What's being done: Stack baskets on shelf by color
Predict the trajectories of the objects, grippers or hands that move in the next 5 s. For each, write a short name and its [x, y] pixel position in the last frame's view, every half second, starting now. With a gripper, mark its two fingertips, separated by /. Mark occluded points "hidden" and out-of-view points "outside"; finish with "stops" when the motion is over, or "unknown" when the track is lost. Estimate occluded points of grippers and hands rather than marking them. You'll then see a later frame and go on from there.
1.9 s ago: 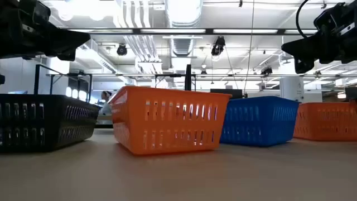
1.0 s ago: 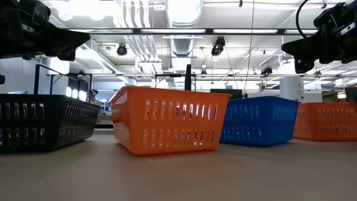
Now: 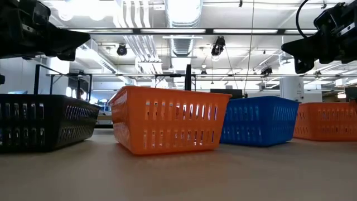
black plastic basket: [45, 123] [45, 123] [45, 123] [45, 123] [45, 123] [45, 123] [45, 123] [45, 122] [45, 121] [45, 120] [90, 56]
robot's left gripper: [90, 44]/[90, 44] [90, 44]/[90, 44] [90, 44]/[90, 44] [90, 44]/[90, 44] [89, 15]/[89, 15] [131, 29]/[131, 29] [120, 24]/[120, 24] [41, 37]/[32, 30] [3, 98]/outside [10, 111]/[10, 111] [102, 36]/[102, 36]
robot's right gripper: [283, 50]/[283, 50] [283, 49]/[283, 49] [281, 56]/[281, 56] [280, 59]/[280, 59] [280, 58]/[280, 58] [276, 55]/[276, 55] [275, 57]/[275, 57] [275, 57]/[275, 57] [275, 60]/[275, 60] stops

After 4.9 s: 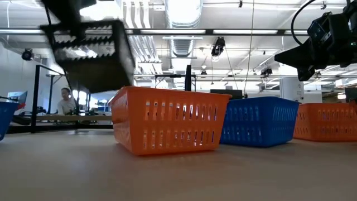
robot's left gripper: [85, 38]/[85, 38] [153, 77]/[153, 77] [167, 104]/[167, 104] [175, 101]/[175, 101] [177, 98]/[178, 100] [176, 98]/[177, 100] [176, 97]/[177, 99] [174, 98]/[175, 99] [174, 97]/[176, 100] [160, 73]/[161, 74] [43, 46]/[30, 42]

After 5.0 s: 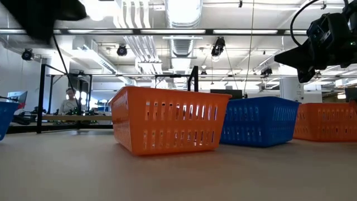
blue plastic basket: [2, 120] [2, 120] [2, 120] hidden hidden [99, 86] [83, 104] [79, 104] stops
robot's left gripper: [43, 46]/[30, 42] outside outside outside [74, 58]/[74, 58] [101, 86]/[101, 86] [80, 102]/[80, 102] [74, 102]/[74, 102] [74, 101]/[73, 102] [80, 80]/[79, 80] [152, 35]/[151, 28]

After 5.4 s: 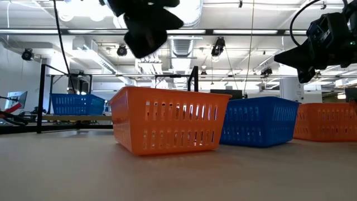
orange plastic basket: [169, 120] [169, 120] [169, 120] [166, 116] [149, 96] [132, 75] [128, 93] [130, 104] [129, 104] stops
robot's left gripper: [181, 25]/[179, 8] [173, 72]/[170, 44] [185, 86]/[184, 68] [172, 115]/[173, 110] [153, 114]/[153, 114] [116, 54]/[116, 54] [124, 96]/[124, 96] [124, 103]/[124, 103] [123, 103]/[123, 103] [124, 97]/[122, 99] [132, 54]/[131, 52]
robot's right gripper: [275, 61]/[275, 61] [275, 62]/[275, 62] [275, 63]/[275, 63] [275, 64]/[275, 64] [275, 65]/[275, 65] [276, 68]/[276, 68] [275, 70]/[275, 70] [275, 70]/[275, 70] [275, 70]/[275, 70] [275, 70]/[275, 70] [280, 78]/[280, 78]

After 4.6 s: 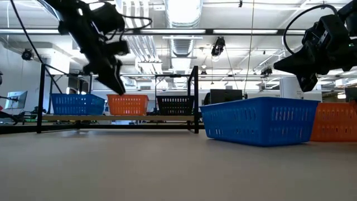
orange plastic basket: hidden hidden hidden hidden hidden hidden [234, 30] [182, 30] [164, 23] [163, 27] [148, 35]
robot's left gripper: [124, 92]/[122, 93] [138, 45]/[137, 44] [185, 45]/[186, 44] [198, 62]/[199, 62] [195, 59]/[197, 59] [200, 33]/[202, 31] outside outside [119, 2]/[96, 9] [114, 30]/[104, 31] [95, 46]/[95, 46]
robot's right gripper: [275, 70]/[275, 70] [280, 82]/[280, 82] [273, 66]/[273, 66] [260, 97]/[265, 95] [268, 111]/[270, 109] [259, 67]/[259, 67] outside [194, 5]/[194, 5] outside outside outside

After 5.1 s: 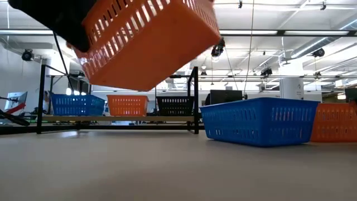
orange plastic basket: [144, 37] [135, 24] [134, 40] [130, 70] [127, 87] [128, 93] [129, 100] [129, 102] [130, 103] [127, 103] [125, 101]
robot's left gripper: [92, 49]/[92, 49] [87, 41]/[87, 41] [142, 21]/[142, 21] [136, 66]/[136, 66] [138, 84]/[138, 84] [138, 88]/[138, 88] [146, 70]/[154, 66] [134, 72]/[127, 73] [124, 97]/[120, 97] [126, 98]/[126, 98] [126, 97]/[126, 97]
robot's right gripper: outside outside [273, 5]/[268, 4] [274, 24]/[271, 22] [272, 21]/[269, 20] [271, 19]/[269, 18] [271, 19]/[269, 18] [274, 33]/[272, 32] stops

